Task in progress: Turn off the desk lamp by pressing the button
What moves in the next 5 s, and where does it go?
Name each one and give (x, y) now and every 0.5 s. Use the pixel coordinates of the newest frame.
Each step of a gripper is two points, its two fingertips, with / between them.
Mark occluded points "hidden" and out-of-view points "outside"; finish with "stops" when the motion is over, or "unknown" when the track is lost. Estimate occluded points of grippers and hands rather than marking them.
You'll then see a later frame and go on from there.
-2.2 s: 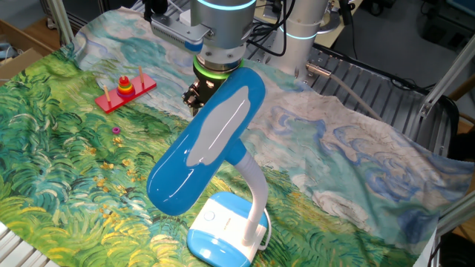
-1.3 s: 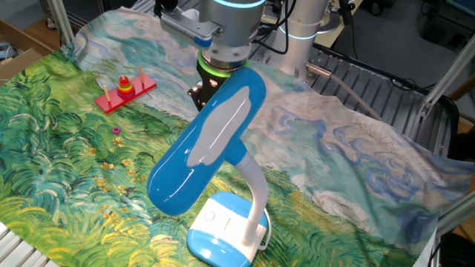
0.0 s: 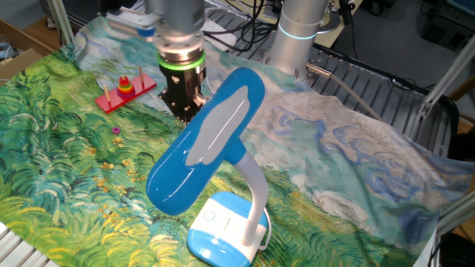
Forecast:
gripper: (190, 130)/(190, 130) (191, 141)/(191, 141) (196, 153)/(196, 153) (197, 164)/(197, 164) (198, 173)/(198, 173) (193, 183)/(193, 183) (195, 182)/(195, 182) stops

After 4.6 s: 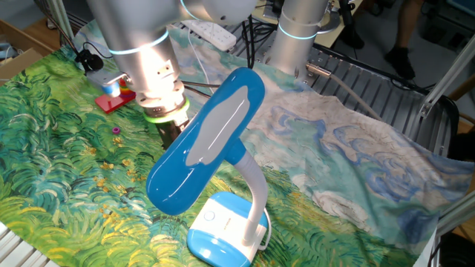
gripper: (197, 183)/(197, 183) (196, 182)/(196, 182) (197, 182)/(197, 182) (197, 182)/(197, 182) (197, 183)/(197, 183) (198, 187)/(198, 187) (199, 199)/(199, 199) (202, 205)/(202, 205) (205, 208)/(205, 208) (208, 209)/(208, 209) (209, 212)/(209, 212)

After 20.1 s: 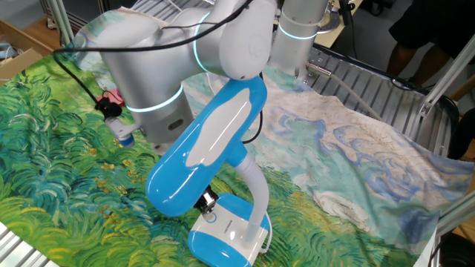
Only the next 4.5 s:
blue and white desk lamp: (215, 173) (217, 174) (219, 176) (219, 176) (221, 177) (223, 178) (228, 177) stops

